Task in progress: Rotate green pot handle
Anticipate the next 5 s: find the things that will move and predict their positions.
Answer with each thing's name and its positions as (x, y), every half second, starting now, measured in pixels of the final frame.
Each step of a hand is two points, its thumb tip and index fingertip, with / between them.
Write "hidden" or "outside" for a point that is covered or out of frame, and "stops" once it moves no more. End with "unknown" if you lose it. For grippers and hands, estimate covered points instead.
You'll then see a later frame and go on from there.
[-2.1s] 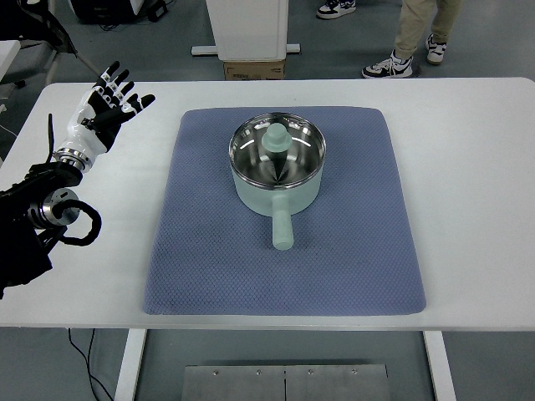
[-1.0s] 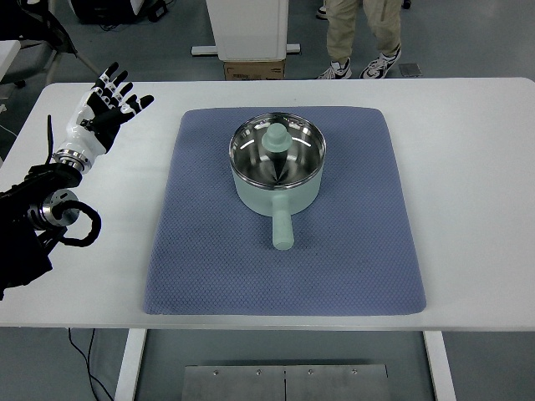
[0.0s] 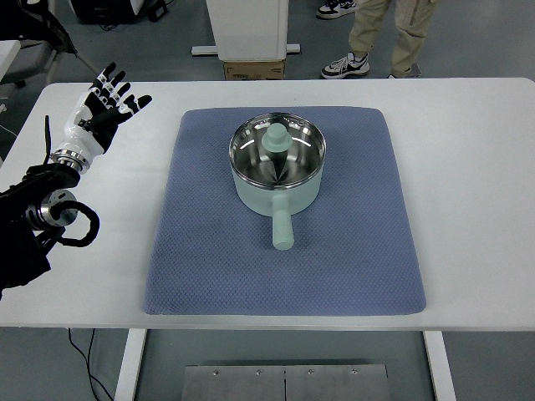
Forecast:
black and white robot hand: (150, 98)/(114, 64) (146, 98)/(110, 65) (145, 89)/(110, 50) (148, 72)/(116, 25) (162, 64)/(140, 6) (186, 74)/(169, 5) (207, 94)/(199, 15) (225, 113)/(228, 25) (239, 125)/(252, 30) (254, 140)/(277, 42) (260, 165)/(302, 62)

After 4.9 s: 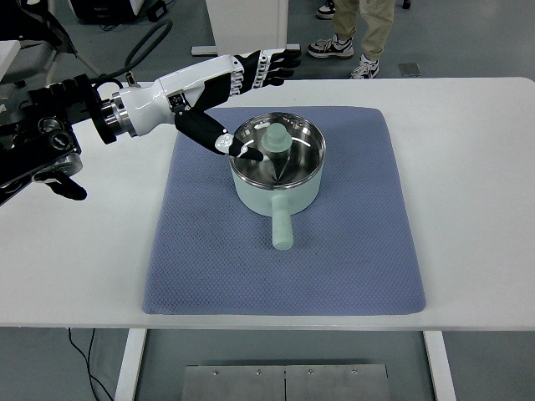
black and white robot hand: (262, 157)/(300, 53) (254, 194)/(308, 97) (253, 215)/(318, 128) (266, 236)/(339, 161) (265, 259)/(344, 197) (259, 273)/(340, 219) (255, 280)/(336, 235) (248, 280)/(332, 246) (240, 276)/(326, 248) (227, 272)/(312, 250) (208, 267)/(292, 250)

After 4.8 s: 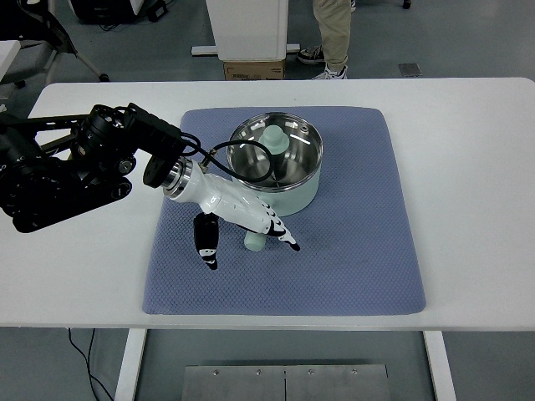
mint green lidded pot: (273, 170) (270, 170) (266, 168) (262, 165) (260, 162) stops
black and white robot hand: (214, 268)/(298, 249) (199, 265)/(281, 251) (182, 254)/(262, 242) (166, 242)/(244, 232) (153, 229)/(230, 219) (145, 218)/(221, 208) (140, 213)/(215, 205) (147, 220)/(223, 212) (168, 247)/(247, 237) (199, 265)/(281, 245) (238, 241)/(317, 193)

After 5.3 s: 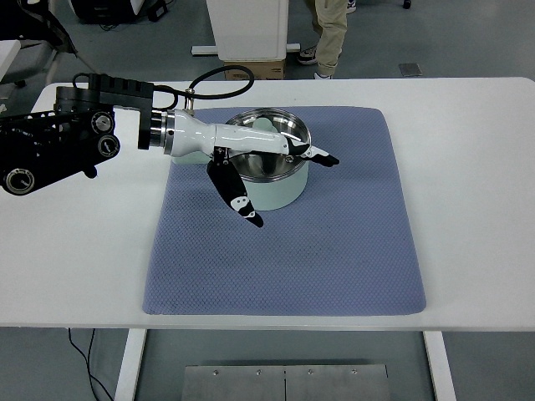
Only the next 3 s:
black and white robot hand: (261, 226)/(338, 162) (260, 151)/(309, 61) (252, 93)/(275, 1) (208, 56)/(197, 0) (187, 55)/(169, 0) (174, 65)/(149, 10) (171, 82)/(138, 34)

